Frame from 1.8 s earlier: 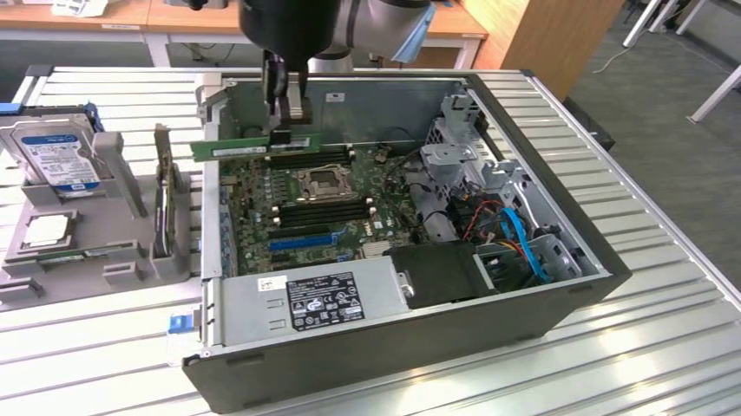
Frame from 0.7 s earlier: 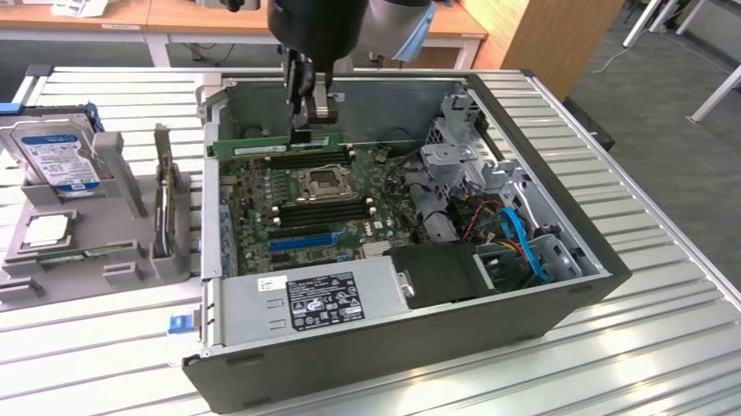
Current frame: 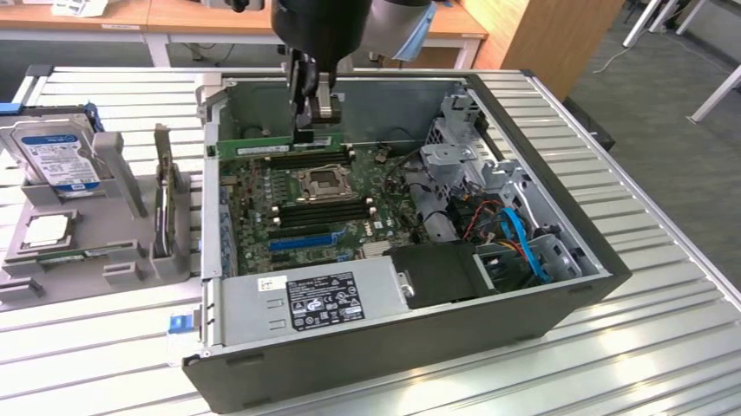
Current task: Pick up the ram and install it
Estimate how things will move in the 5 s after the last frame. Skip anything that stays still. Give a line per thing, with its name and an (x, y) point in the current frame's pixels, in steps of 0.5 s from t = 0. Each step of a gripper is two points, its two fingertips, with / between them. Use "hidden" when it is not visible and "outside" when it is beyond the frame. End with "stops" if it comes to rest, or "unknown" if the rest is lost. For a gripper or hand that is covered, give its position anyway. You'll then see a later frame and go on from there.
green RAM stick: (279, 146) (285, 146) (291, 146) (299, 146) (309, 146) (319, 145) (327, 145) stops
black robot gripper: (303, 143)/(304, 138) (310, 143)/(311, 137) (317, 142)/(318, 136) (325, 142)/(326, 136) (335, 142)/(336, 136) (344, 142)/(346, 136) (352, 141)/(353, 135) stops

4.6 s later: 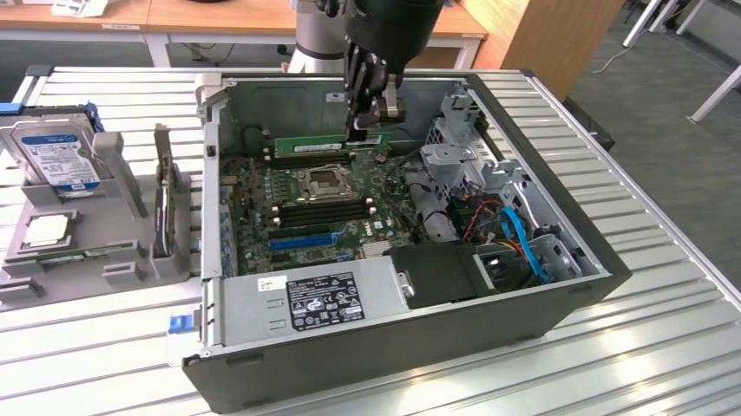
green RAM stick: (330, 146) (329, 142) (328, 139) (327, 135) (326, 129) (326, 125) (325, 123) (325, 126) (325, 128) stops
black robot gripper: (357, 141)/(358, 135) (355, 138)/(356, 133) (354, 136)/(355, 130) (353, 132)/(354, 126) (350, 126)/(351, 120) (348, 122)/(349, 116) (347, 120)/(348, 114) (347, 122)/(348, 117) (347, 125)/(348, 119) stops

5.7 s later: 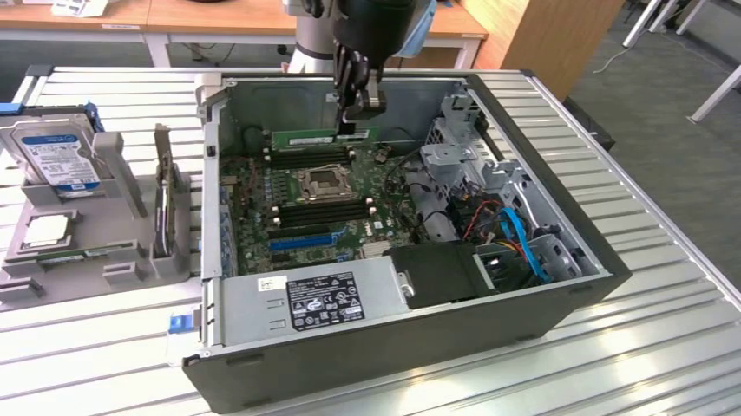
green RAM stick: (324, 139) (324, 142) (324, 142) (324, 142) (324, 143) (324, 146) (324, 151) (324, 156) (324, 160) (324, 164) (324, 167)
black robot gripper: (346, 135)/(347, 129) (345, 138)/(346, 132) (345, 139)/(346, 133) (345, 139)/(346, 133) (345, 140)/(346, 134) (345, 142)/(346, 136) (344, 148)/(345, 142) (343, 153)/(344, 147) (343, 157)/(344, 151) (342, 160)/(343, 155) (342, 164)/(343, 158)

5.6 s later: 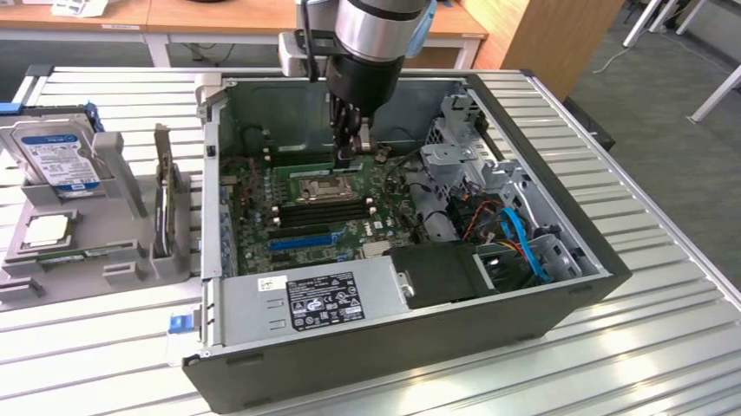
green RAM stick: (324, 171) (324, 174) (323, 177) (323, 180) (323, 183) stops
black robot gripper: (342, 169)/(343, 163) (341, 172)/(342, 166) (341, 174)/(342, 169) (340, 177)/(342, 172) (340, 181)/(341, 175) stops

